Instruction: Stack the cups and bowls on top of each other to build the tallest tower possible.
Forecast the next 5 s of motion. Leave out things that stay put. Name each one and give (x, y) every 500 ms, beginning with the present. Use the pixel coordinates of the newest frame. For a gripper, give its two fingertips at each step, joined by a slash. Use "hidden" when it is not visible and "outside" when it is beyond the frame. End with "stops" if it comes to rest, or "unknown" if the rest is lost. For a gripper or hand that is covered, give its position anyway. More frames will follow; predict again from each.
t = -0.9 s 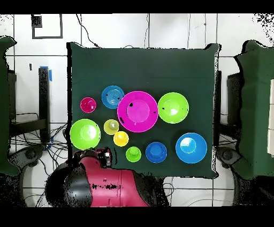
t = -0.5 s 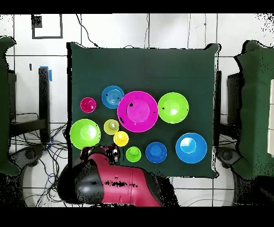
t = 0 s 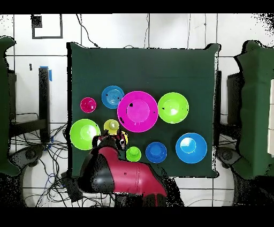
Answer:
gripper: (109, 130)/(119, 130) (109, 134)/(118, 133) (109, 139)/(117, 138) (110, 140)/(119, 139) (109, 139)/(118, 139) (108, 139)/(116, 138) (107, 138)/(116, 137) (106, 137)/(115, 136) (104, 134)/(113, 133) (103, 131)/(112, 130) (101, 127)/(110, 126)

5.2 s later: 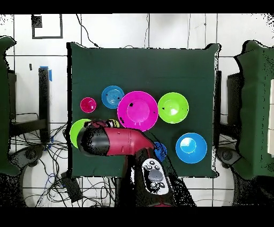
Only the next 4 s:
gripper: (96, 121)/(105, 120) (95, 116)/(104, 115) (98, 114)/(107, 114) (105, 110)/(114, 110) (103, 108)/(112, 108) (101, 107)/(110, 106) (96, 129)/(107, 129) (94, 153)/(106, 152) (95, 158)/(107, 157)

